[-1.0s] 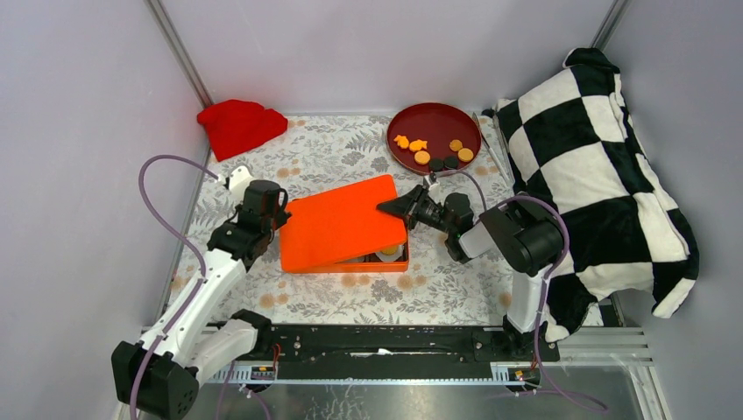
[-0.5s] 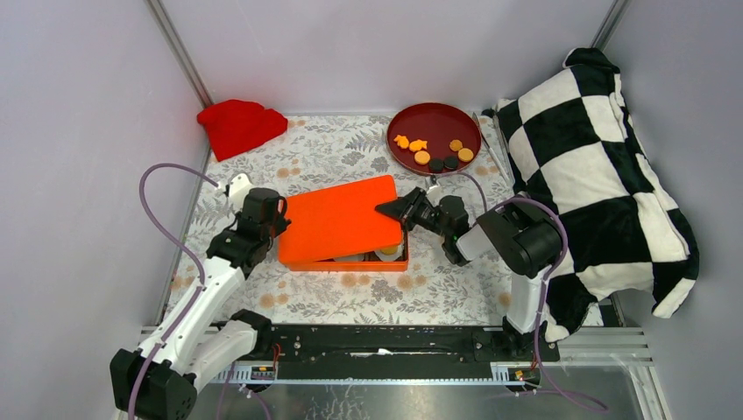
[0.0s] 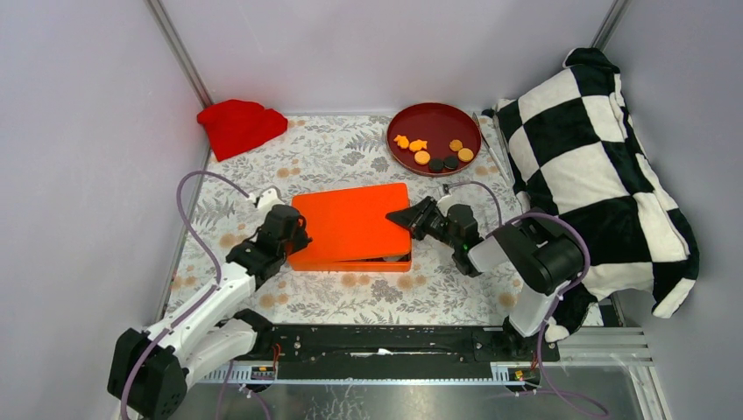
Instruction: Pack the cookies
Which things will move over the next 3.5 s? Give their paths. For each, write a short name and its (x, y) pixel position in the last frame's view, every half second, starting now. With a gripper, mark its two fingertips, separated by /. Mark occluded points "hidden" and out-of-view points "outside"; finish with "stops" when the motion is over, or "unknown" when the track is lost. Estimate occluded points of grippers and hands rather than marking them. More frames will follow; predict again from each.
orange lid: (351, 223) (360, 227) (358, 228) (358, 229) (358, 229) (377, 227) (382, 227) (384, 227)
orange cookie box: (351, 236) (360, 236) (358, 236) (358, 236) (358, 236) (377, 233) (382, 233) (384, 233)
robot's left gripper: (305, 233)/(305, 233) (322, 233)/(322, 233) (339, 227)/(339, 227) (282, 216)/(282, 216) (286, 238)/(286, 238) (308, 230)/(308, 230) (313, 232)/(313, 232) (310, 224)/(310, 224)
robot's right gripper: (387, 214)/(388, 216) (398, 214)/(408, 226) (423, 210)/(433, 219) (432, 223)/(432, 223) (420, 229)/(420, 229) (438, 207)/(438, 207) (431, 218)/(431, 218) (430, 208)/(430, 208)

